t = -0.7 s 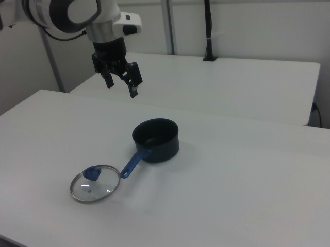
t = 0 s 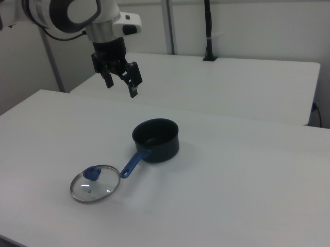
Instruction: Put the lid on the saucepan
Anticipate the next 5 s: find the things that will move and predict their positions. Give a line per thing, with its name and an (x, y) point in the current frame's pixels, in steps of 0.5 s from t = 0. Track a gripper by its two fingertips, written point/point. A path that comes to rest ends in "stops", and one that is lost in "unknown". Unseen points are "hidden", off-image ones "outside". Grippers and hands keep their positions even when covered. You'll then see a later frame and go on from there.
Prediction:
glass lid with blue knob: (95, 183) (95, 183) (95, 183) (95, 183) (95, 183) (94, 182) (93, 180) (92, 178) (104, 150) (120, 126) (147, 120)
gripper: (134, 96)/(113, 87) (134, 98)/(112, 89) (113, 122)/(89, 117) (99, 155)/(77, 151) (102, 177)/(82, 170) (102, 175)/(84, 167) (99, 178)/(85, 171) (97, 173)/(85, 168) (97, 148)/(82, 144) (127, 119)/(114, 112) (150, 116)/(143, 107)

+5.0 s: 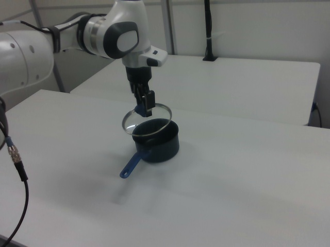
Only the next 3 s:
glass lid with blue knob: (147, 119) (150, 122) (153, 125) (155, 127) (155, 128) stops
gripper: (150, 116)/(142, 108) (152, 119)/(147, 110) (153, 124)/(149, 114) (156, 126)/(152, 117) (155, 126)/(149, 113) (145, 110)/(138, 99) (123, 102)/(111, 92)

